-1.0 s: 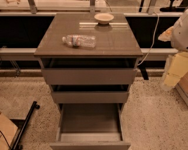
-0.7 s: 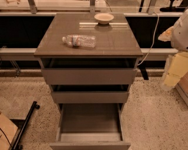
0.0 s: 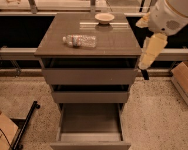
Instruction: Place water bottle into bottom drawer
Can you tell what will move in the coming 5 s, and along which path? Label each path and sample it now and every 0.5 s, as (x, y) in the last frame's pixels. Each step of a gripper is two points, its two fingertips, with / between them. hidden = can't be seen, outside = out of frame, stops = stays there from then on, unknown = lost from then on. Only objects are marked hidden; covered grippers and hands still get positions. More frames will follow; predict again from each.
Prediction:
clear plastic water bottle: (80, 41) (80, 41) (80, 41) (80, 41) (80, 41) (80, 41) (80, 41) (80, 39) (84, 37) (85, 41) (88, 54)
robot gripper with yellow fingers: (142, 68)/(136, 25) (130, 55)/(127, 15) (118, 42)/(118, 5) (105, 44)/(109, 11) (92, 45)/(99, 17) (84, 47)/(92, 24) (79, 50)/(87, 29) (81, 48)/(84, 37) (85, 44)/(88, 34) (89, 50)/(92, 39) (91, 64)/(94, 52)

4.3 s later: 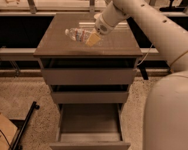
clear plastic water bottle: (85, 36) (87, 50) (89, 63) (89, 76) (85, 82) (81, 84) (78, 91) (80, 103) (84, 112) (85, 116) (84, 119)
robot gripper with yellow fingers: (88, 45)/(91, 35) (90, 59)/(93, 48) (93, 73)/(96, 60) (92, 87)/(95, 74) (88, 92)/(91, 81) (84, 93)/(87, 83) (82, 99)/(85, 88) (83, 111)/(86, 101) (86, 120)/(89, 111) (87, 124)/(90, 116) (86, 126)/(89, 118)

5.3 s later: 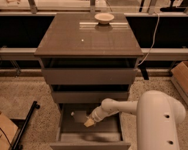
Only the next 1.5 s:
clear plastic water bottle: (84, 119) (86, 122) (88, 125) (89, 126)
robot gripper with yellow fingers: (85, 126)/(88, 119) (88, 129)/(91, 122) (89, 131)/(92, 125) (90, 132)/(92, 126)

